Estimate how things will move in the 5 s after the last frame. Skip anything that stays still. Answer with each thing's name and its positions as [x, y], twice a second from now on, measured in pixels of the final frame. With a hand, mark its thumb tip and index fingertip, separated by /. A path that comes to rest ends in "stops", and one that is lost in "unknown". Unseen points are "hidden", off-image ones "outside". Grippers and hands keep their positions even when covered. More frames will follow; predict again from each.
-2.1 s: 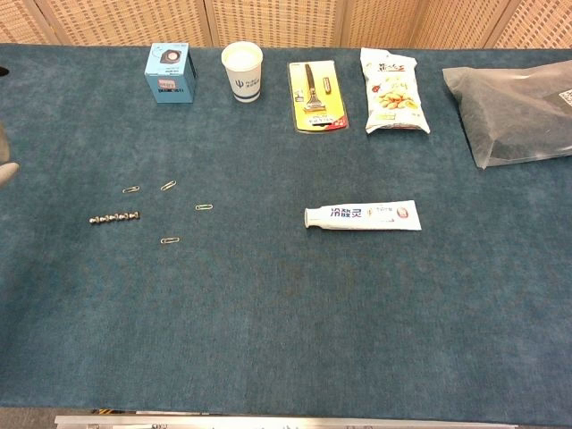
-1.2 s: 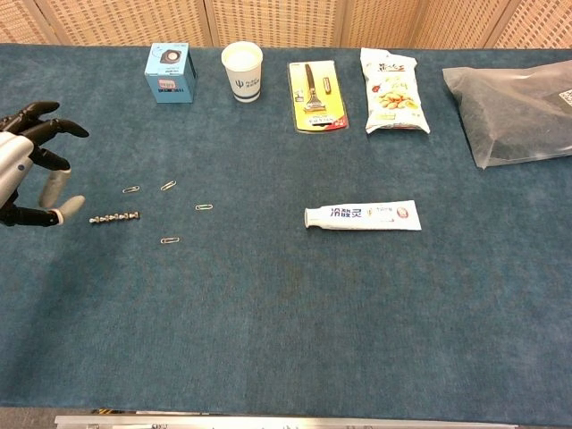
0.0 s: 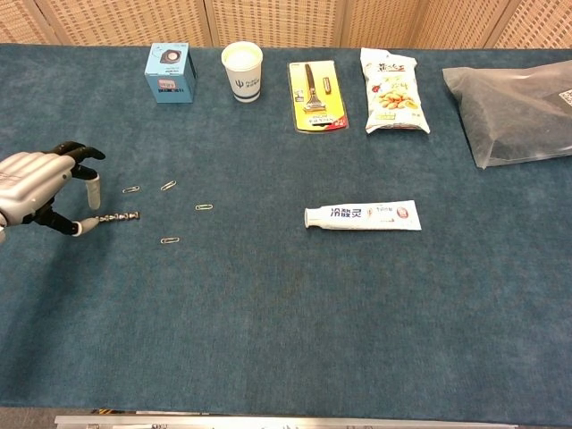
left robot hand: [97, 221]/[95, 207] [102, 222]/[100, 205] [103, 222]/[102, 202] [104, 220]/[103, 198] [111, 222]/[111, 201] [110, 221]/[110, 204] [107, 212]/[107, 206] [100, 212]/[101, 206] stops

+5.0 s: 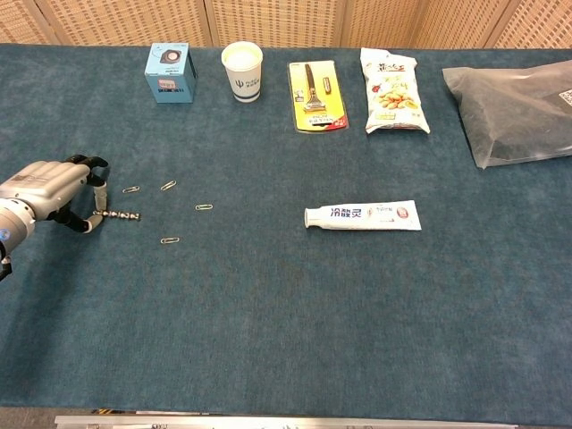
silver magnetic bead rod: [116, 214] [119, 214] [126, 210] [128, 204] [124, 218] [140, 231] [160, 235] [164, 229] [161, 221] [152, 203] [140, 186]
metal paper clip: [170, 240] [170, 240] [170, 240] [170, 240] [170, 240] [170, 240] [170, 240] [169, 240] [166, 233] [157, 216] [146, 199]
left robot hand: [101, 216]/[102, 210] [103, 217]/[103, 210] [107, 212]/[106, 205] [109, 204]/[107, 197] [117, 212]/[117, 206] [132, 224]/[133, 217] [152, 229]/[154, 222] [158, 223]/[159, 216] [155, 215]/[156, 209] [145, 196]/[146, 190] [134, 178]/[135, 173]

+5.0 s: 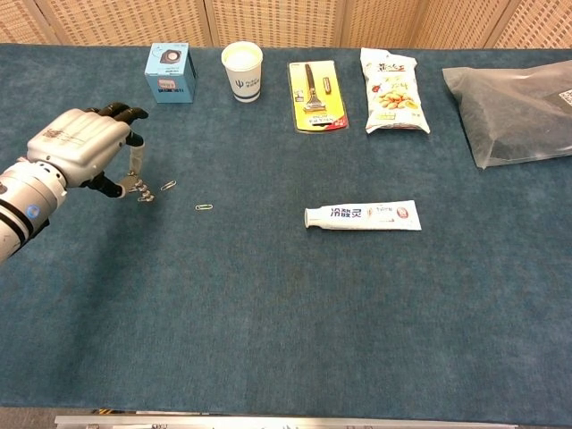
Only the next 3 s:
silver magnetic bead rod: [140, 186] [130, 172] [125, 175] [119, 173] [99, 193] [82, 207] [111, 231]
metal paper clip: [146, 199] [136, 185] [130, 188] [125, 187] [106, 206] [95, 218] [95, 221]
metal paper clip: [130, 189] [130, 189] [130, 189] [124, 188] [105, 207] [95, 219] [94, 222]
left robot hand: [134, 178]/[135, 173] [124, 164]/[124, 158] [120, 169]/[119, 162] [113, 166]/[110, 160] [93, 188]/[90, 181] [68, 203]/[76, 185] [52, 192]/[69, 135]

